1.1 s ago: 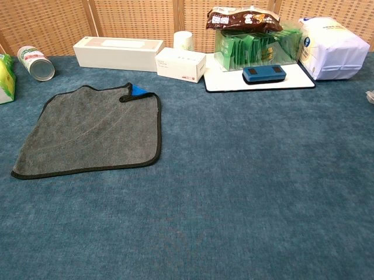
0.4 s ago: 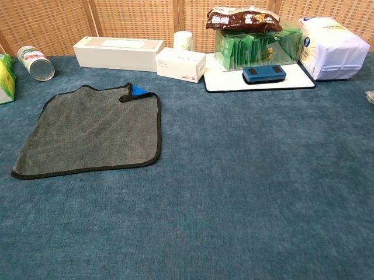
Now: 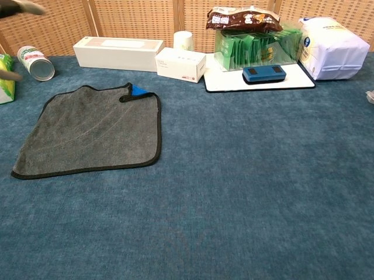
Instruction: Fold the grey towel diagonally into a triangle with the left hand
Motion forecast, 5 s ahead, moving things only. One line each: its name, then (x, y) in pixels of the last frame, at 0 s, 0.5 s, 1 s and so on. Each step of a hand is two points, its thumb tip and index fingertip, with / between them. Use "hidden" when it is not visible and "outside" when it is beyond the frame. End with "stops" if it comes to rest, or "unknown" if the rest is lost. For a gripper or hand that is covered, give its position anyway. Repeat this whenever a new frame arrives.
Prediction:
grey and blue towel: (94, 131) (94, 131) (94, 131) (94, 131) (94, 131) (94, 131) (95, 129) (95, 128) (93, 127) (88, 129) (81, 135)
left robot hand: (20, 78)/(44, 12) (81, 86)/(107, 38) (104, 98)/(131, 59) (115, 104)/(136, 74) (121, 104)/(133, 86) (126, 96)/(131, 88) (127, 88)/(126, 85) (125, 83)/(124, 80) (112, 80)/(110, 77) (79, 86)/(74, 84) (38, 110)/(32, 105)

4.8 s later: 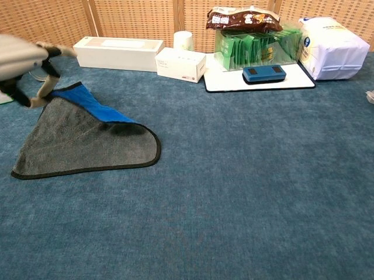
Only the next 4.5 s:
grey and blue towel: (84, 134) (78, 136) (73, 138) (70, 139) (67, 141) stops
left robot hand: (44, 102)/(40, 98) (29, 121)/(21, 117) (12, 142)/(3, 138) (8, 156)/(1, 152) (3, 161)/(0, 156) (0, 164)/(0, 158) (0, 165)/(7, 150) (0, 166)/(34, 124) outside outside

